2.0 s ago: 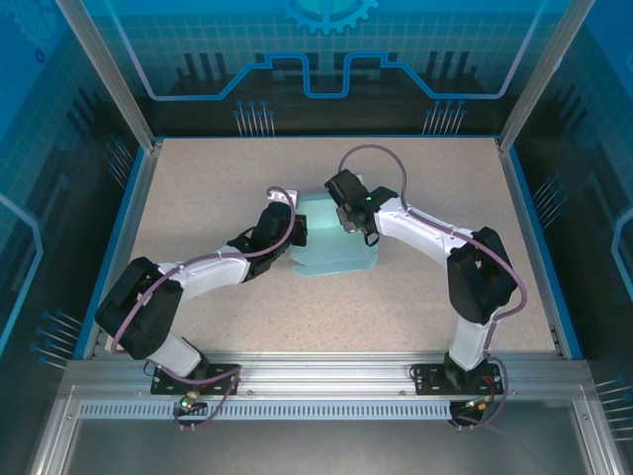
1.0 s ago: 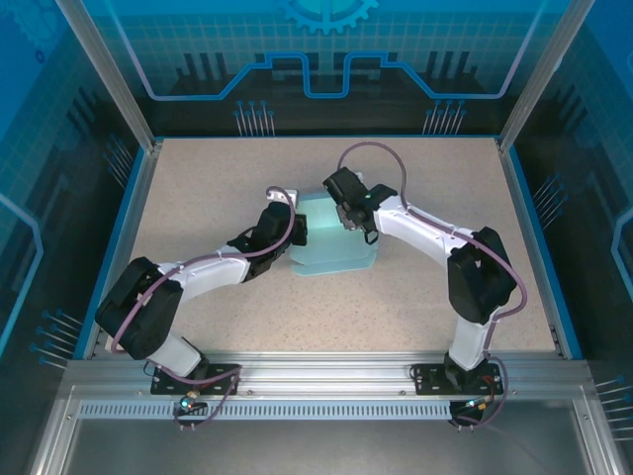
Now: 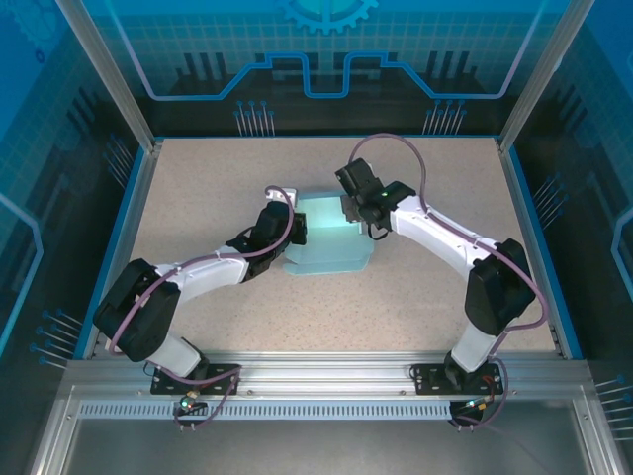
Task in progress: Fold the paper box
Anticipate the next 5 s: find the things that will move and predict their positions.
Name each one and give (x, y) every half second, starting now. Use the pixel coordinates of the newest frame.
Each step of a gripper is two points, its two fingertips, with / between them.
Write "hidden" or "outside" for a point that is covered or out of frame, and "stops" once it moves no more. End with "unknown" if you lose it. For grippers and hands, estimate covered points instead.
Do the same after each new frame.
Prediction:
mint green paper box: (327, 234) (330, 233) (328, 235) (325, 238) (323, 243) (320, 251) (319, 254) (320, 251) (321, 253) (322, 252) (326, 250)
robot's left gripper: (298, 215)/(300, 216) (297, 216)/(299, 216) (297, 218)/(299, 218) (295, 218)/(297, 218) (293, 218)/(295, 218) (298, 230)/(300, 230) (301, 238)/(303, 239) (299, 244)/(301, 245) (301, 246)/(303, 247) (303, 244)/(305, 245) (308, 235)/(315, 241)
robot's right gripper: (356, 205)/(364, 203) (358, 201)/(361, 201) (357, 201)/(361, 200) (346, 211)/(365, 206) (335, 208)/(359, 201) (352, 208)/(375, 201) (364, 208)/(388, 204) (365, 213)/(388, 208) (367, 218)/(390, 213) (372, 219)/(394, 214) (389, 229)/(413, 225)

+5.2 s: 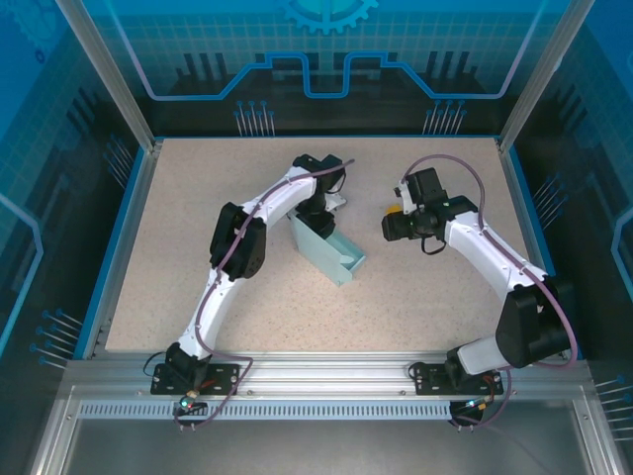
robot's left gripper: (310, 229)/(320, 238) (316, 221)/(332, 232) (324, 211)/(341, 222) (325, 211)/(341, 222) (326, 209)/(341, 220) (326, 212)/(340, 223) (325, 209)/(340, 219) (327, 199)/(342, 210) (318, 170)/(335, 180) (271, 172)/(298, 173) (245, 212)/(274, 205)
robot's right gripper: (390, 229)/(413, 226) (383, 233)/(405, 229) (378, 235)/(401, 231) (377, 237)/(399, 232) (375, 239)/(397, 234) (373, 240)/(395, 235) (370, 240)/(392, 234) (370, 238)/(392, 232) (363, 236)/(384, 230) (346, 247)/(366, 243) (345, 256)/(362, 254)

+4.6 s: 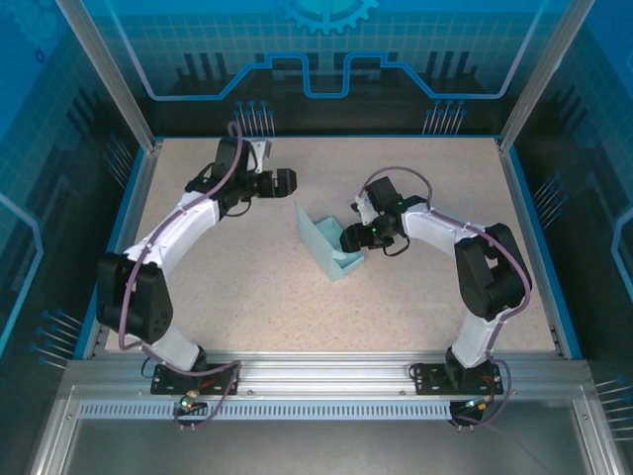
mint green paper box: (329, 246) (329, 246) (325, 247) (314, 246) (313, 245) (313, 245) (313, 245) (310, 242) (305, 237) (307, 233) (315, 229)
robot's left gripper: (263, 181)/(292, 180) (244, 216)/(272, 208) (241, 226)/(268, 216) (231, 228)/(257, 217) (231, 228)/(257, 217) (233, 229)/(258, 219) stops
robot's right gripper: (345, 247)/(364, 244) (345, 259)/(362, 257) (336, 269)/(352, 268) (321, 272)/(337, 269) (333, 231)/(345, 222) (329, 230)/(335, 223) (328, 231)/(333, 225) (330, 231)/(334, 227) (331, 230)/(333, 227) (333, 230)/(334, 229) (343, 228)/(344, 227)

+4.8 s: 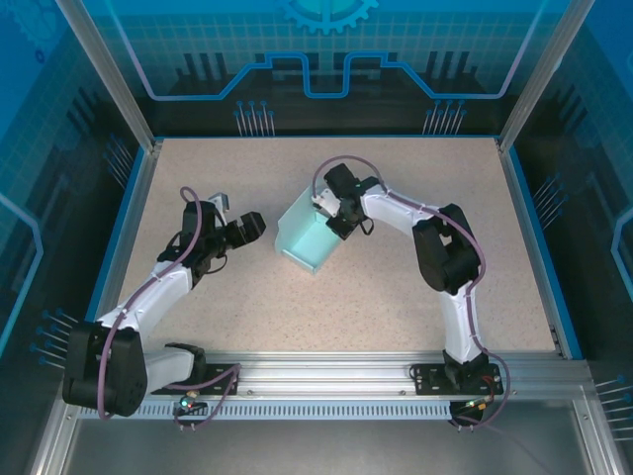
mint green paper box: (310, 231) (323, 226) (336, 220) stops
robot's left gripper: (235, 231)/(260, 221) (236, 233)/(261, 223) (237, 234)/(262, 223) (239, 236)/(263, 226) (242, 236)/(266, 226) (265, 227)/(288, 221) (266, 225)/(290, 220) (266, 228)/(290, 223) (266, 230)/(290, 225) (266, 229)/(290, 224) (258, 228)/(283, 220)
robot's right gripper: (340, 229)/(340, 228) (354, 225)/(355, 225) (372, 229)/(373, 228) (365, 235)/(373, 232) (366, 227)/(385, 223) (391, 218)/(411, 221) (384, 214)/(401, 218) (382, 207)/(397, 209) (386, 211)/(397, 212) (383, 219)/(395, 218) (335, 229)/(346, 226)

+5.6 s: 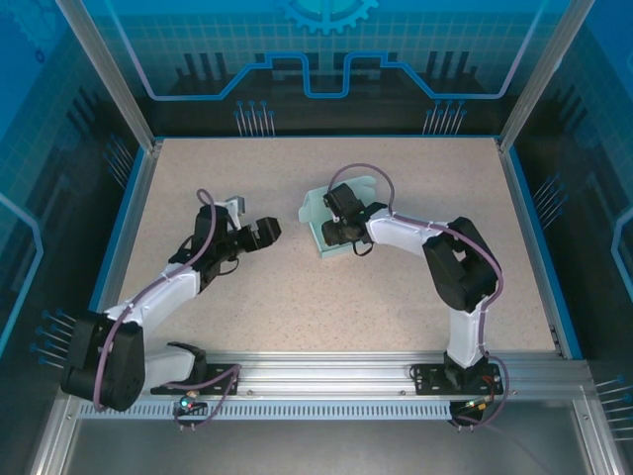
small orange block: hidden (330, 237) (330, 237) (330, 237) (330, 237) (330, 237) (330, 237) (330, 236) (326, 232) (322, 225) (322, 225)
robot's left gripper: (251, 233)/(277, 225) (242, 229)/(264, 218) (237, 230)/(260, 215) (223, 230)/(251, 216) (247, 225)/(274, 221) (267, 223)/(292, 228) (272, 217)/(296, 223) (280, 213)/(300, 220) (294, 211)/(306, 216) (292, 206)/(308, 214) (285, 196)/(304, 209)
robot's right gripper: (330, 234)/(345, 229) (338, 222)/(368, 209) (370, 207)/(404, 196) (385, 202)/(419, 194) (371, 207)/(400, 194) (365, 197)/(379, 183) (364, 195)/(370, 187) stops

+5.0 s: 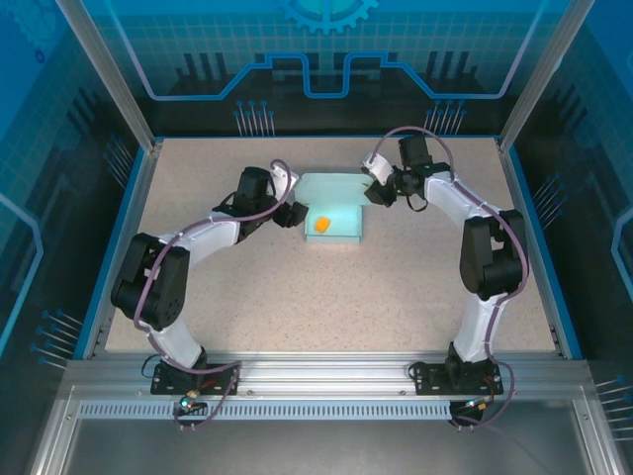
robot's left gripper: (284, 195)/(304, 208) (292, 185)/(304, 196) (298, 191)/(303, 195) (300, 192)/(302, 194) (299, 192)/(301, 193) (300, 196)/(301, 196) (303, 195)/(303, 195) (300, 197)/(301, 197) (299, 203)/(299, 203) (298, 211)/(298, 211) (298, 218)/(299, 218)
robot's right gripper: (366, 193)/(369, 189) (365, 196)/(367, 193) (366, 196)/(367, 194) (365, 195)/(365, 194) (360, 190)/(361, 190) (359, 192)/(359, 192) (360, 191)/(360, 191) (356, 191)/(357, 191) (353, 194)/(354, 194) (352, 199)/(352, 199) (351, 204)/(352, 204)

